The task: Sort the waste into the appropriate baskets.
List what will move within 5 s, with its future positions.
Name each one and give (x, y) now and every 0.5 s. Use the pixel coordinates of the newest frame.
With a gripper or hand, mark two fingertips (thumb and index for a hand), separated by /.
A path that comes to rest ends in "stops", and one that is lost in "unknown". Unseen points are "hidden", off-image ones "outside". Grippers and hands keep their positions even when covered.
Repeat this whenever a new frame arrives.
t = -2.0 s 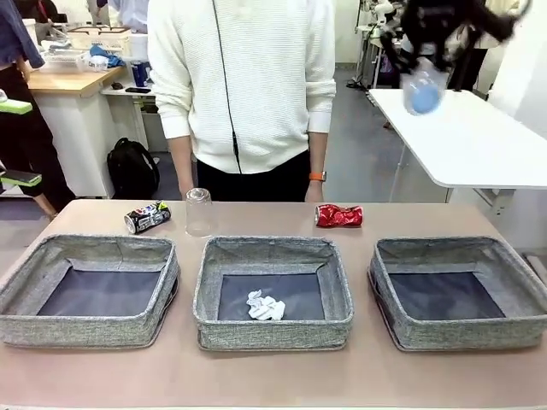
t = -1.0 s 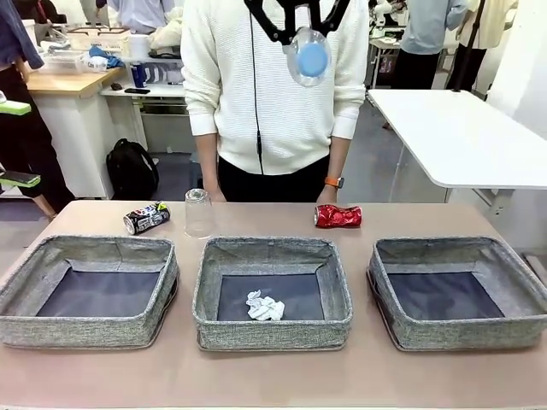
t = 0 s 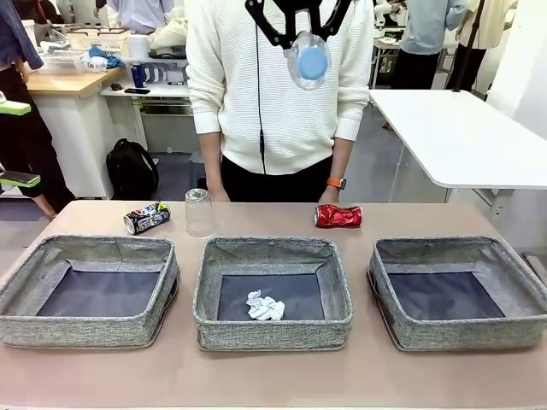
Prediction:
clear plastic bottle with blue cap and pink label: (309, 61) (309, 61) (309, 61) (309, 61) (309, 61) (352, 103) (424, 174) (465, 233) (460, 274) (457, 280) (456, 291)
hand on the right: (319, 214)/(323, 224) (316, 203)/(320, 214) (357, 180)/(382, 195) (378, 173)/(414, 191) (381, 174)/(420, 193) (383, 174)/(421, 192) (385, 174)/(423, 193) (385, 175)/(424, 194) (385, 176)/(423, 196) (385, 177)/(424, 196) (382, 174)/(420, 193)
robot's right gripper: (315, 74)/(301, 76) (315, 74)/(301, 76) (315, 74)/(301, 76) (315, 74)/(301, 76) (315, 74)/(301, 76) (335, 71)/(322, 74) (420, 142)/(409, 144) (462, 262)/(453, 264) (455, 272)/(446, 273) (468, 264)/(433, 269) (470, 263)/(431, 269)

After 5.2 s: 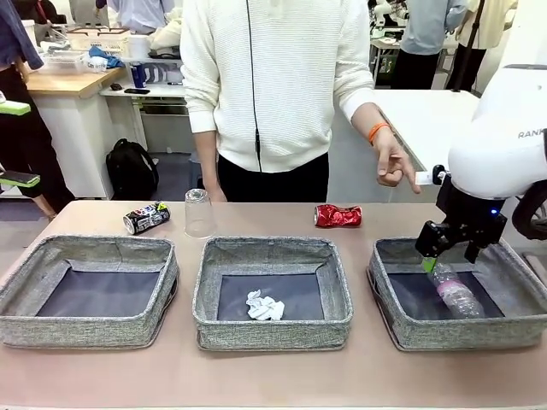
hand on the left: (225, 211)/(217, 221) (212, 211)/(204, 221) (198, 212)/(191, 222) (196, 212)/(189, 222) (203, 212)/(197, 222) (218, 211)/(210, 221) (222, 211)/(215, 221) (225, 196)/(230, 202) (234, 165)/(232, 174) (236, 164)/(219, 179) (237, 165)/(214, 181)
hand on the right: (381, 173)/(418, 192) (319, 180)/(318, 186) (308, 210)/(313, 220) (306, 211)/(311, 221) (304, 211)/(309, 221) (312, 212)/(316, 222) stops
robot's right gripper: (471, 261)/(430, 267) (436, 215)/(394, 201) (428, 187)/(402, 138) (441, 195)/(427, 142) (433, 191)/(416, 139) stops

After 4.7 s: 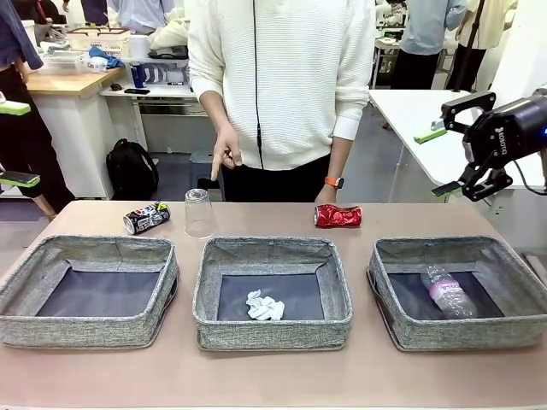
robot's left gripper: (28, 115)/(38, 179) (28, 115)/(38, 179) (45, 83)/(60, 127) (81, 78)/(81, 95) (104, 102)/(103, 111) (152, 174)/(152, 157) (161, 179)/(159, 162) (175, 203)/(174, 187) (187, 206)/(185, 190) (195, 217)/(192, 201) (203, 220)/(201, 205)

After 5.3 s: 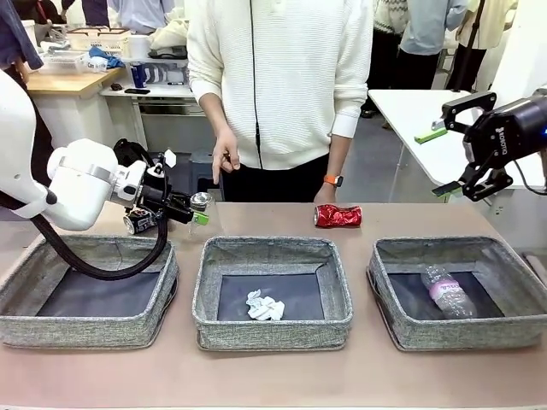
clear plastic cup: (204, 216) (206, 217) (208, 218) (185, 204) (163, 189) (141, 175) (129, 168) (117, 161) (109, 156) stops
hand on the left: (237, 168)/(215, 184) (236, 169)/(215, 184) (236, 170)/(215, 185) (231, 181)/(214, 194) (226, 191)/(213, 203) (221, 202)/(212, 212) (218, 205)/(209, 215) (214, 208)/(207, 218) (217, 210)/(210, 220) (230, 210)/(222, 220) (233, 210)/(225, 220)
robot's left gripper: (206, 220)/(205, 206) (215, 218)/(212, 206) (218, 217)/(217, 209) (219, 216)/(218, 212) (213, 213)/(213, 209) (153, 177)/(153, 175) (123, 177)/(123, 177) (122, 171)/(122, 171) (125, 163)/(123, 163) stops

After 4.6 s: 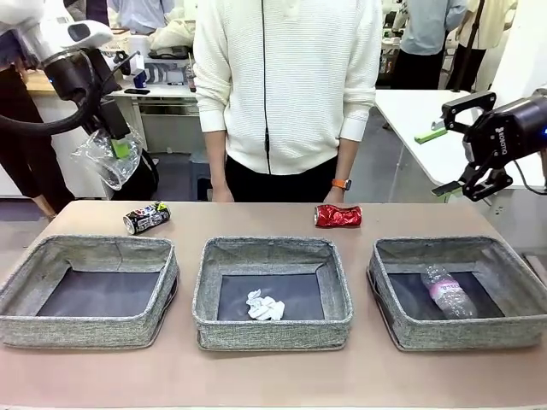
clear plastic cup: (109, 156) (112, 157) (156, 104) (211, 67) (239, 69) (259, 87) stops
hand on the right: (323, 213)/(327, 223) (322, 213)/(327, 223) (320, 213)/(325, 223) (320, 212)/(324, 223) (318, 211)/(323, 221) (316, 210)/(320, 220) (317, 211)/(321, 221) (320, 211)/(324, 221) (318, 182)/(314, 191) (361, 178)/(378, 194) (374, 192)/(407, 214)
robot's left gripper: (125, 163)/(123, 163) (131, 159)/(127, 160) (179, 113)/(170, 117) (241, 70)/(228, 75) (273, 73)/(260, 77) (282, 95)/(268, 98) stops

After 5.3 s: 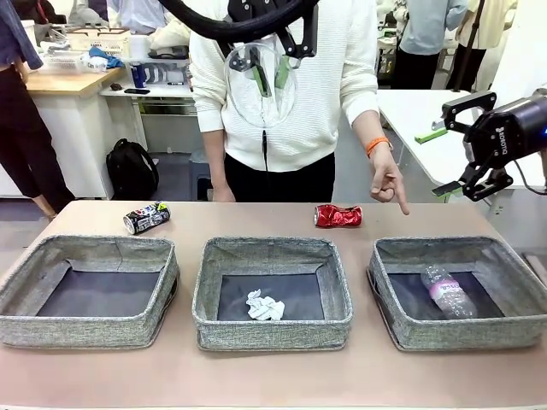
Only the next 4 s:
clear plastic cup: (260, 85) (371, 145) (422, 183) (433, 205) (444, 228) (449, 285) (446, 290) stops
hand on the left: (234, 210)/(227, 220) (234, 210)/(227, 220) (234, 209)/(226, 220) (233, 210)/(226, 220) (233, 210)/(225, 220) (232, 210)/(225, 220) (231, 210)/(223, 220) (218, 210)/(210, 220) (207, 212)/(199, 222)
hand on the right: (374, 191)/(407, 214) (376, 190)/(409, 212) (377, 189)/(410, 211) (377, 189)/(410, 210) (378, 189)/(411, 209) (378, 190)/(411, 209) (379, 190)/(409, 211) (343, 191)/(350, 198) (303, 210)/(308, 220)
robot's left gripper: (284, 94)/(271, 97) (390, 143)/(376, 147) (455, 204)/(441, 207) (444, 209)/(432, 211) (474, 218)/(426, 225) (476, 213)/(433, 220) (477, 208)/(421, 216) (359, 172)/(308, 186) (246, 142)/(208, 178)
robot's right gripper: (436, 192)/(418, 141) outside/(535, 186) outside outside outside outside outside outside/(536, 178) (452, 195)/(435, 150)

